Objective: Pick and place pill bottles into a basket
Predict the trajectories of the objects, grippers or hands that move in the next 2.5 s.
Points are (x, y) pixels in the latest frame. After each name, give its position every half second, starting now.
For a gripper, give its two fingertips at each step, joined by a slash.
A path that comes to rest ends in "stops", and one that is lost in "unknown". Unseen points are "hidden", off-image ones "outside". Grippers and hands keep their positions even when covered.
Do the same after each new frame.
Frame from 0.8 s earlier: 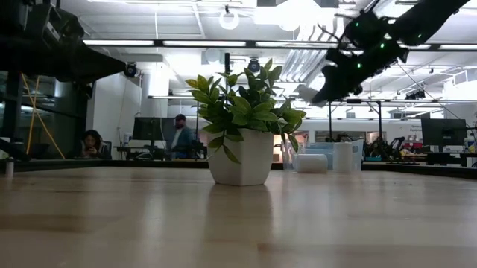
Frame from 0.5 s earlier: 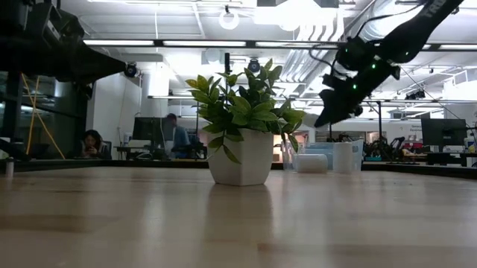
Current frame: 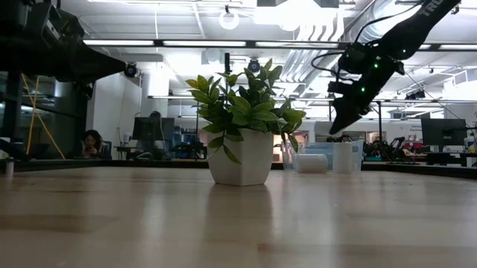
white pill bottle: (327, 129) (334, 130) (322, 149) (317, 156) stops
robot's right gripper: (330, 133)/(333, 132) (339, 133)/(340, 131) (340, 134)/(343, 131) (329, 122)/(332, 123) (308, 75)/(308, 76) (358, 45)/(358, 45)

